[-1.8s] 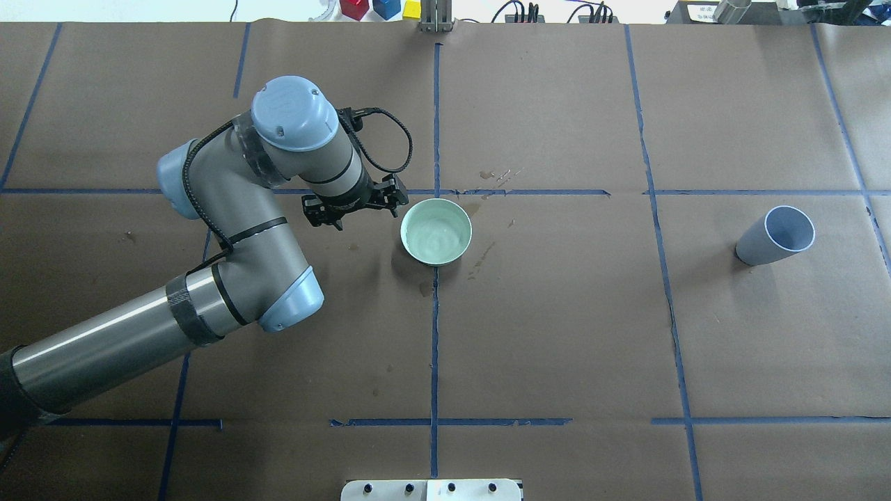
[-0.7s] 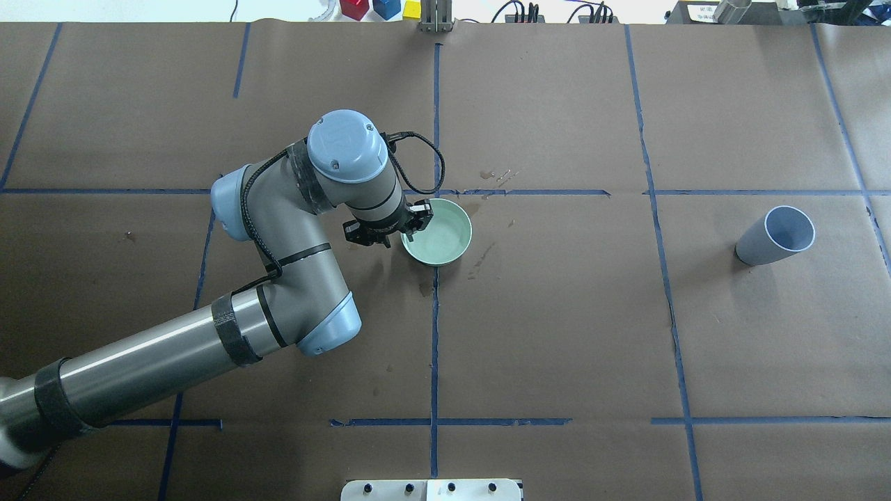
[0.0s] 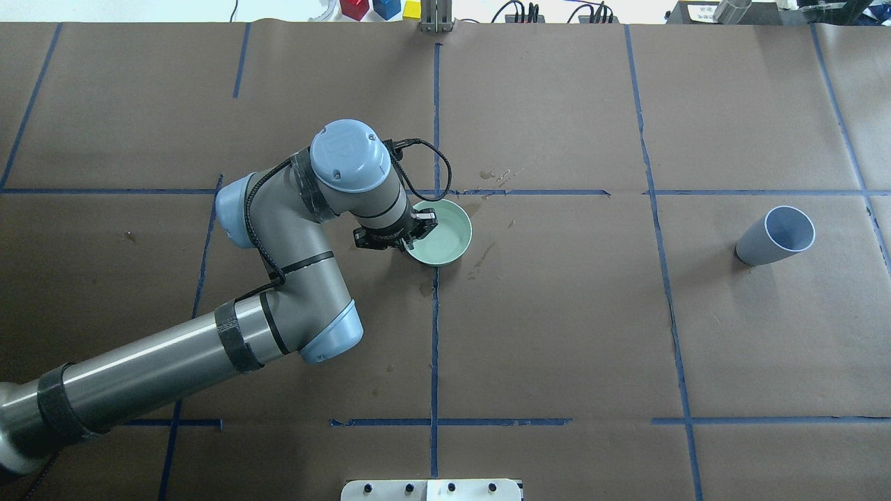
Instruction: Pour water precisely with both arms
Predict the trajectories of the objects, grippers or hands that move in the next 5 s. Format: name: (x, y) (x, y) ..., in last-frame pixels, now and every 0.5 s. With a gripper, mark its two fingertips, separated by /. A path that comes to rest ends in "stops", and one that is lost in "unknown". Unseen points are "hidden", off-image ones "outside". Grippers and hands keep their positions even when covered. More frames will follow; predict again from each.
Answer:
light green bowl: (437, 232) (437, 232) (441, 232) (437, 218) (392, 198) (296, 172) (276, 160) (280, 157) (279, 154) (274, 155) (253, 168)
robot's left gripper: (398, 248)/(411, 245) (403, 246)/(404, 246) (405, 243)/(407, 243) (403, 230)/(405, 229) (367, 210)/(368, 209) (239, 178)/(241, 178) (245, 170)/(247, 169) (246, 165)/(248, 165) (245, 164)/(247, 164) (242, 164)/(244, 163) (225, 175)/(226, 174)

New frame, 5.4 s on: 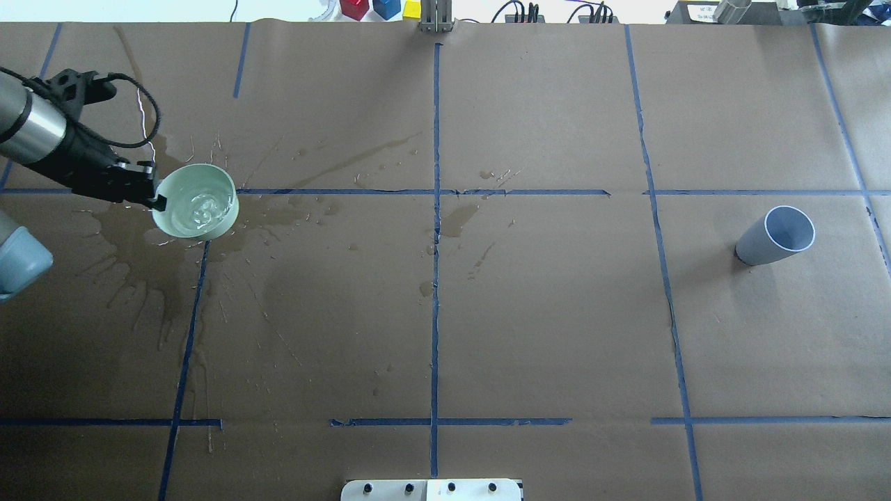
light green bowl: (195, 202) (135, 221) (87, 238) (78, 248) (82, 258) (89, 262) stops
robot's left gripper: (165, 204)/(166, 204) (83, 223)/(85, 223) (46, 237)/(47, 237) (39, 245)/(40, 245) (40, 254)/(44, 254) (35, 253)/(53, 254) outside/(24, 219) outside outside outside outside

